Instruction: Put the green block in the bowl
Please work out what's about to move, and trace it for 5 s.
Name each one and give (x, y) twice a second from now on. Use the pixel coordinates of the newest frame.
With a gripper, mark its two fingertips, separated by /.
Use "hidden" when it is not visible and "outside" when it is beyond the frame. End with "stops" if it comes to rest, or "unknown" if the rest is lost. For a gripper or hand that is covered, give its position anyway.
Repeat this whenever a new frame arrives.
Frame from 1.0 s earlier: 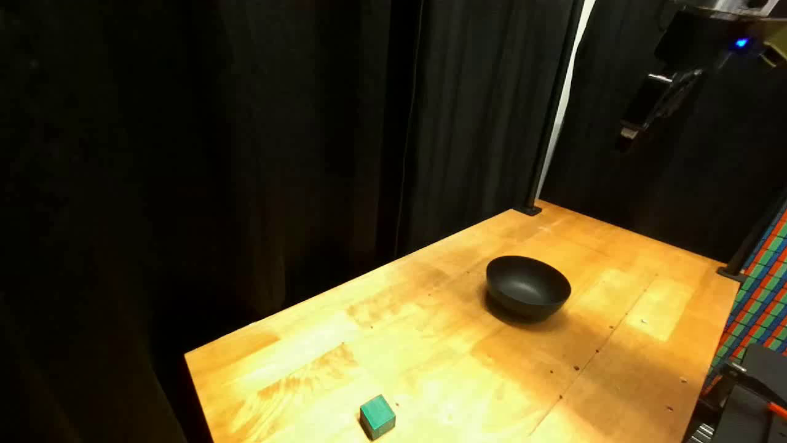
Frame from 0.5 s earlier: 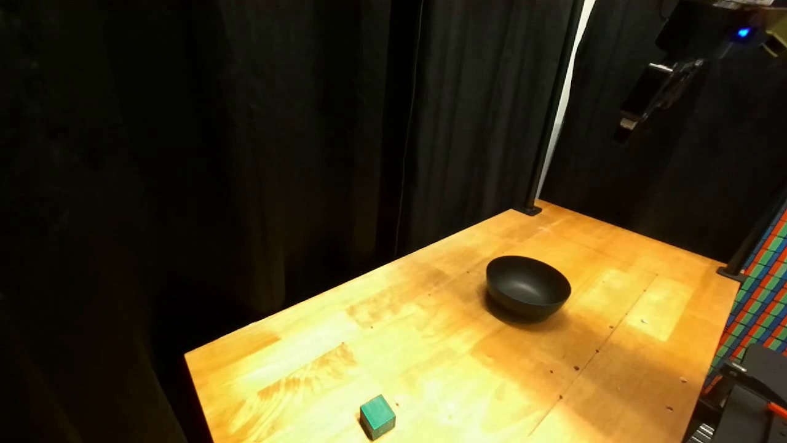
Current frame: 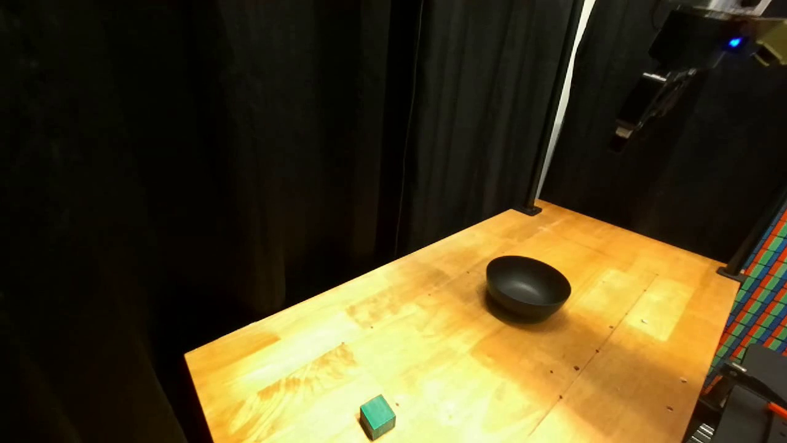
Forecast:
green block: (378, 417) (378, 417) (378, 417) (378, 417) hidden hidden hidden hidden (375, 402) (428, 312) (505, 264)
gripper: (636, 138)/(614, 152) (546, 210)/(525, 226) (467, 281)/(441, 298) (427, 341)/(398, 363) (409, 403)/(382, 441) (393, 423)/outside (388, 402)/outside (388, 385)/(359, 432) (381, 393)/(368, 414) (433, 305)/(422, 319) (515, 258)/(503, 268)

